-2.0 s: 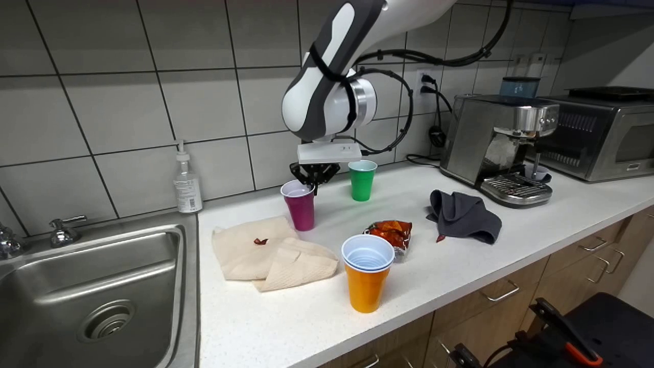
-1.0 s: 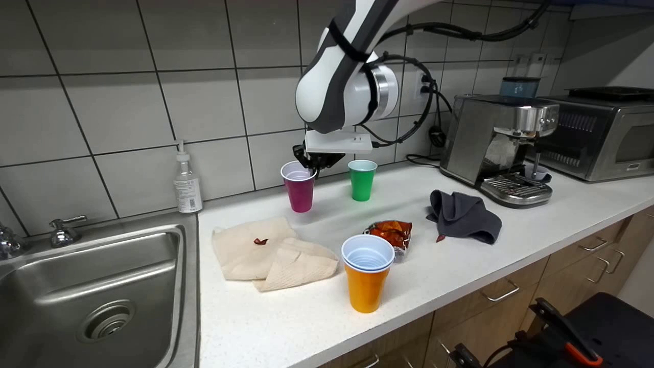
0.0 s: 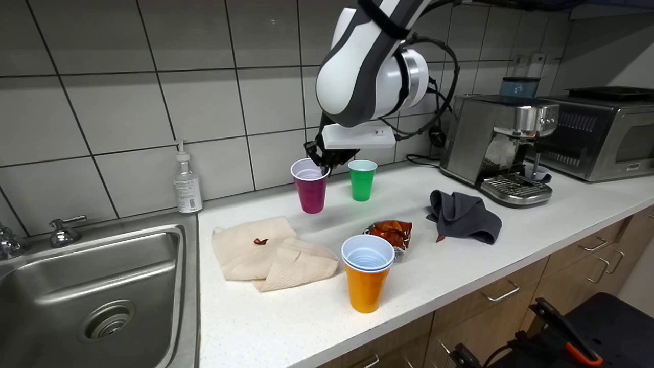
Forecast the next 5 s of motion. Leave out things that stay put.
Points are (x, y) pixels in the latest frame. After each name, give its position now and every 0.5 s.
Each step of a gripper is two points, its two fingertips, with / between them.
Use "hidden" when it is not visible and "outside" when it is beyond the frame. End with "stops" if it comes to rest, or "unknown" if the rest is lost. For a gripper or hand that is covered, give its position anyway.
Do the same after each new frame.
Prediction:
purple plastic cup: (311, 185) (313, 182) (316, 180) (324, 180) (337, 179) (349, 178) (359, 184) (367, 193) (370, 200) (373, 207) (373, 211)
gripper: (326, 175)/(324, 175) (330, 172)/(329, 173) (332, 170)/(330, 170) (341, 168)/(339, 168) (354, 167)/(352, 167) (365, 163)/(364, 164) (376, 165)/(375, 165) (382, 177)/(381, 177) (386, 180)/(384, 180) (388, 188)/(387, 188) (390, 193)/(388, 193)

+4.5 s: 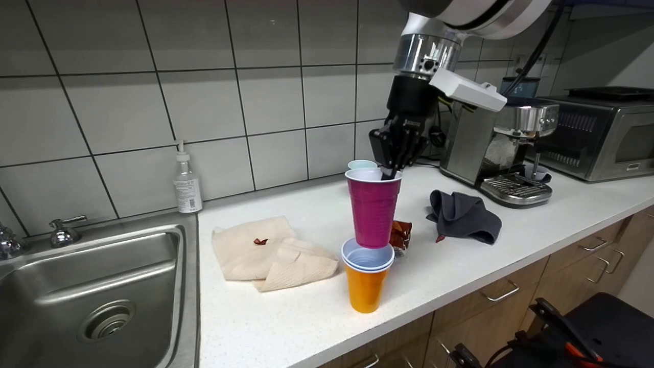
purple plastic cup: (373, 206) (373, 211) (373, 216) (372, 220) (371, 225) (369, 229) (368, 236) (366, 243) (364, 250) (366, 253) (368, 256)
gripper: (388, 187)/(387, 187) (390, 193)/(388, 193) (389, 197)/(388, 197) (387, 201)/(386, 201) (385, 202)/(383, 202) (384, 210)/(382, 210) (382, 216)/(381, 216) (380, 222)/(379, 223) (376, 228)/(375, 229) (378, 233)/(377, 234) (380, 235)/(379, 236)

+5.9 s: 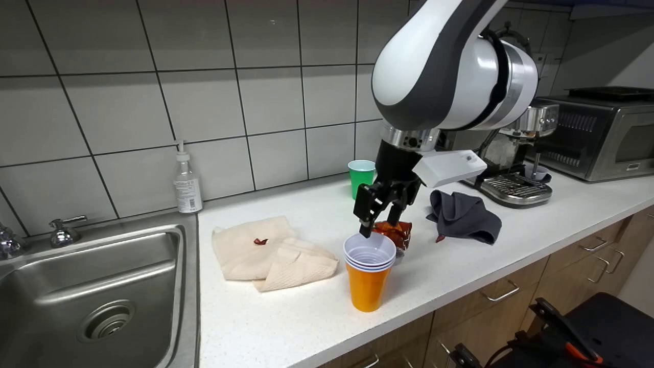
gripper: (390, 223)/(367, 235) (390, 210)/(361, 222) (391, 195)/(360, 204) (393, 185)/(362, 192) (391, 176)/(361, 181) (386, 175)/(356, 180) (386, 175)/(356, 179) (386, 176)/(356, 179) (383, 167)/(354, 169) (376, 163)/(348, 165) (370, 163)/(344, 165)

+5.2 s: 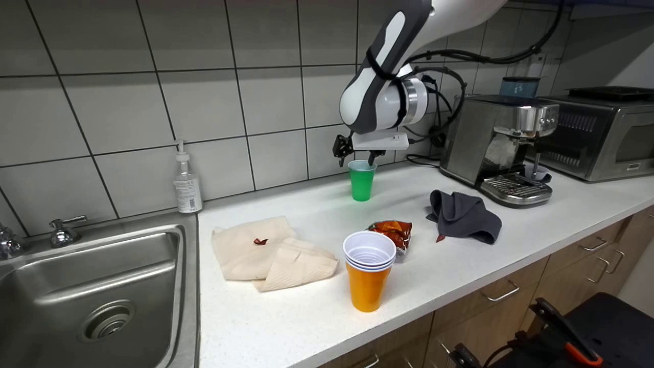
gripper: (369, 163)/(342, 166) (365, 164)/(338, 167) (361, 165)/(335, 168) (360, 168)/(334, 170) (359, 168)/(335, 170) (351, 171)/(342, 172) (349, 169)/(348, 169) (347, 169)/(346, 169) stops

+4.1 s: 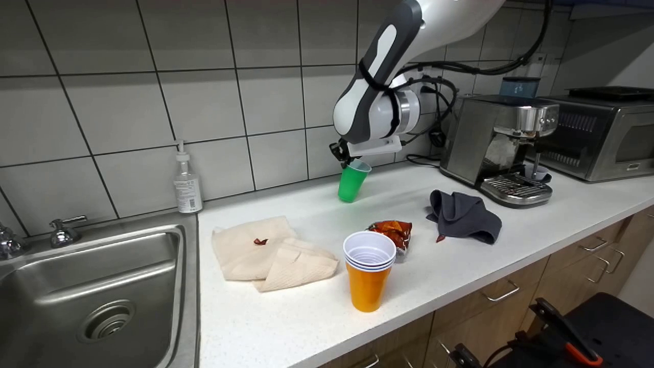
green plastic cup: (353, 180) (352, 179) (352, 178) (352, 177) (354, 175) (356, 173) (361, 174) (365, 175) (369, 179) stops
gripper: (345, 166)/(343, 167) (344, 165)/(342, 166) (346, 165)/(344, 165) (342, 162)/(340, 163) (344, 161)/(343, 162) (345, 158)/(343, 159) (349, 154)/(347, 155) (355, 159)/(353, 160) stops

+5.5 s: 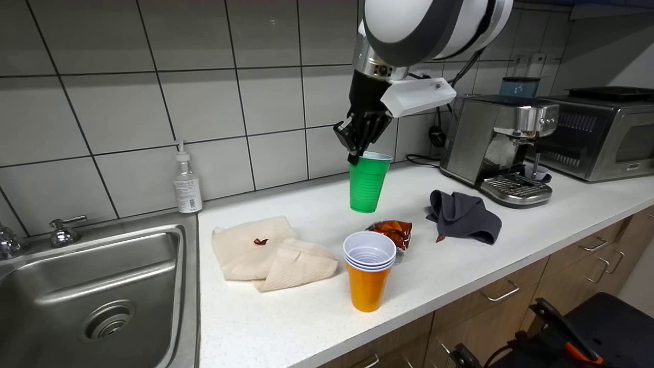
green plastic cup: (368, 181) (369, 180) (371, 179) (368, 181) (364, 184) (362, 190) (362, 195) (365, 196) (372, 201) (378, 206) (380, 211)
gripper: (354, 161)/(353, 162) (355, 159)/(353, 160) (356, 157)/(354, 158) (352, 158)/(350, 159) (350, 160)/(348, 161) (346, 165)/(344, 166) (346, 171)/(344, 172) (350, 170)/(348, 171) (355, 174)/(353, 176) (361, 181)/(359, 182) (363, 185)/(361, 187)

